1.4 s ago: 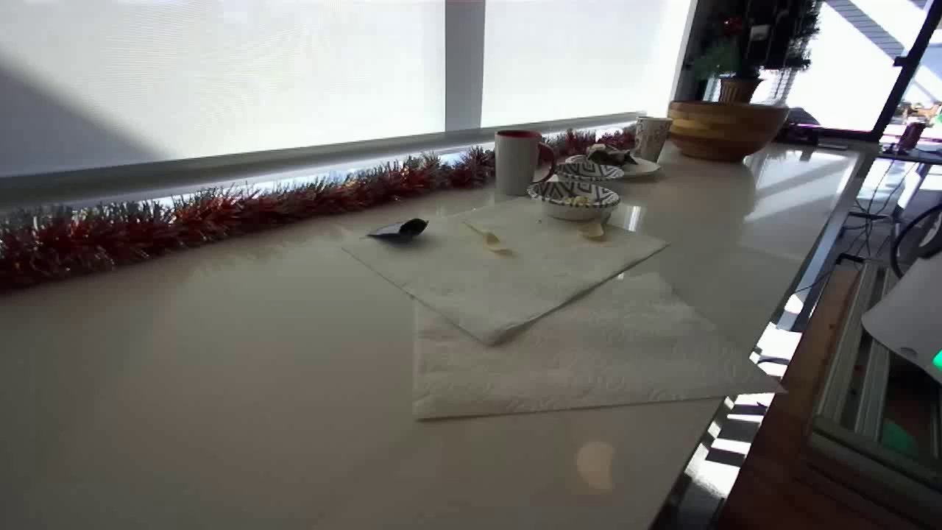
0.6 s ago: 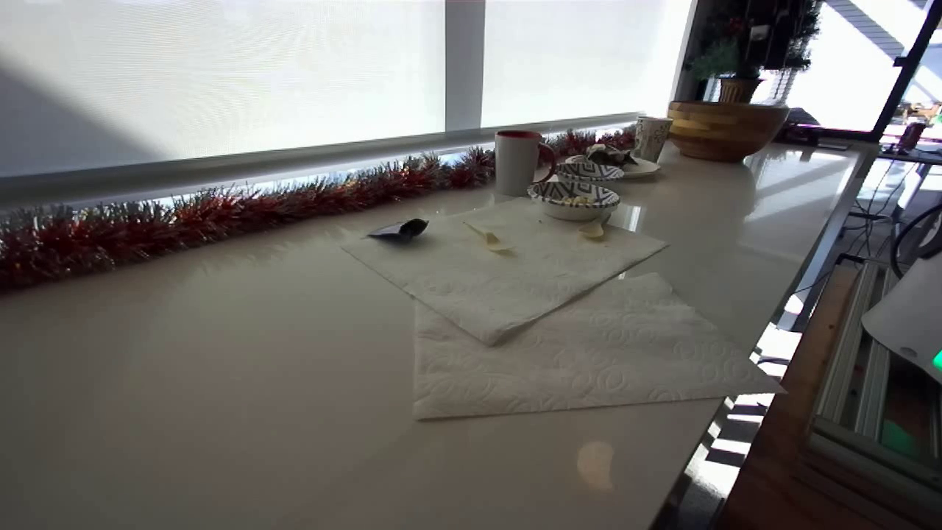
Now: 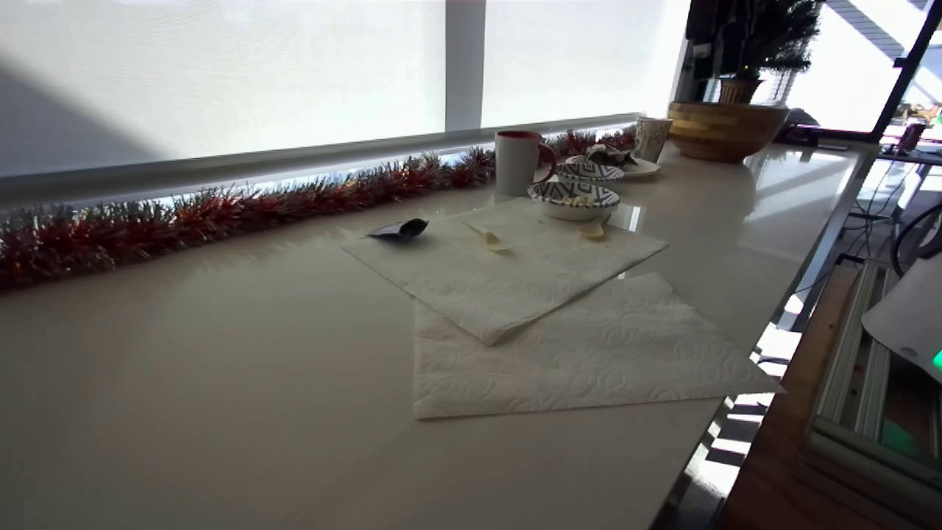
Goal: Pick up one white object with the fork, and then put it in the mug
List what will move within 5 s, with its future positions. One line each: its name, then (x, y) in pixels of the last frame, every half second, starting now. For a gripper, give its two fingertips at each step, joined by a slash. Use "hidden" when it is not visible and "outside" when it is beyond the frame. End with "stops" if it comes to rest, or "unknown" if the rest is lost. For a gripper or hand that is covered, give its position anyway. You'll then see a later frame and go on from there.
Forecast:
cream plastic fork: (489, 239) (489, 239) (489, 239) (489, 239) (489, 239) (489, 239) (489, 239) (488, 239) (485, 239) (491, 221) (515, 171)
gripper: (727, 71)/(701, 78) (660, 85)/(607, 97) (616, 93)/(559, 101) (615, 94)/(558, 101) (577, 112)/(519, 121) (529, 153)/(472, 163) (510, 190)/(454, 202) (503, 219)/(461, 230) (488, 229)/(465, 234) (481, 232)/(474, 233) (497, 173)/(489, 174)

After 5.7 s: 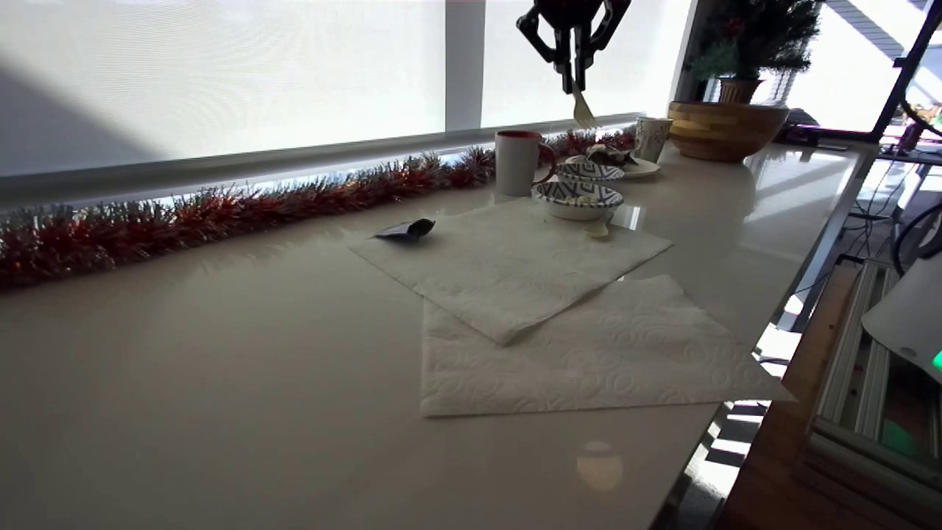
cream plastic fork: (580, 99) (612, 54) (616, 66) (616, 106) (605, 135) (593, 157) (585, 167) (576, 177) (569, 186) stops
gripper: (578, 87)/(569, 89) (610, 35)/(602, 37) (615, 43)/(606, 45) (616, 85)/(608, 87) (600, 114)/(593, 115) (593, 119)/(586, 121) (580, 130)/(573, 131) (569, 145)/(562, 145) (564, 152)/(557, 153) stops

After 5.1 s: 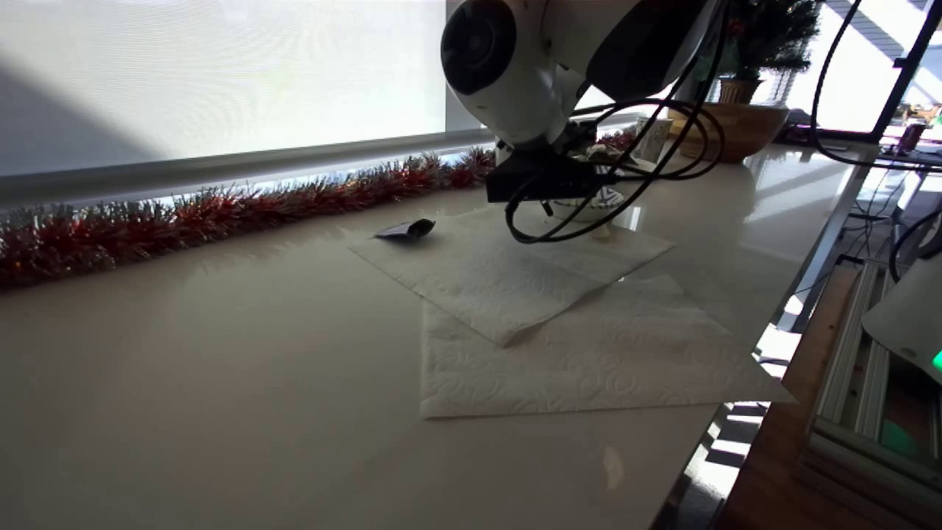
cream plastic fork: (564, 187) (558, 158) (557, 122) (560, 96) (558, 94) (552, 98) (549, 107) (556, 112) (565, 111) (575, 109) (585, 107)
gripper: (561, 151)/(554, 151) (558, 128)/(551, 128) (563, 97)/(557, 95) (570, 79)/(564, 77) (567, 81)/(562, 79) (566, 85)/(562, 82) (557, 101)/(554, 98) (568, 104)/(565, 101) (574, 103)/(572, 100) (583, 102)/(581, 99) (593, 100)/(591, 98)

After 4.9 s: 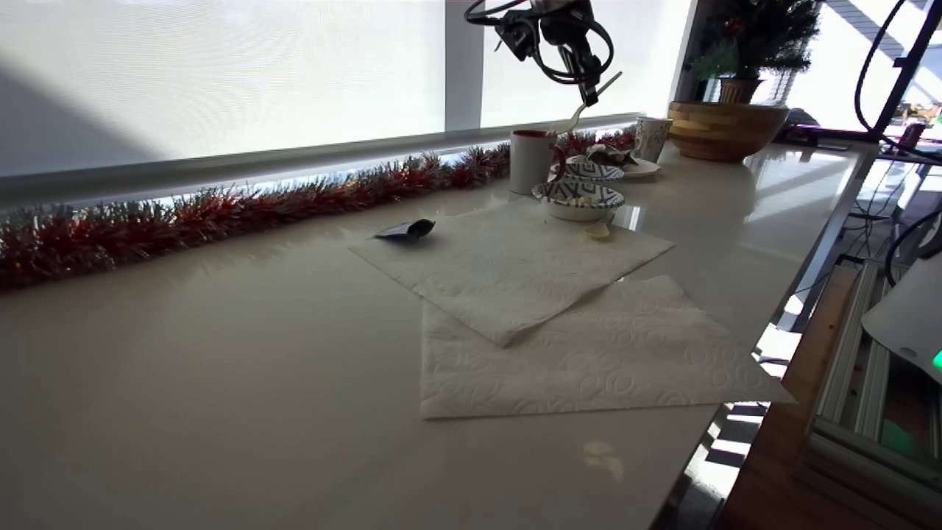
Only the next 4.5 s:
cream plastic fork: (583, 107) (591, 105) (598, 90) (574, 68) (516, 87) (490, 123) (487, 148) (504, 172) (511, 196) (510, 217)
gripper: (591, 101)/(589, 99) (600, 99)/(598, 96) (607, 78)/(604, 76) (585, 55)/(580, 52) (519, 67)/(513, 65) (499, 117)/(493, 115) (489, 142)/(482, 141) (516, 167)/(508, 167) (515, 196)/(508, 196) (518, 190)/(493, 193)

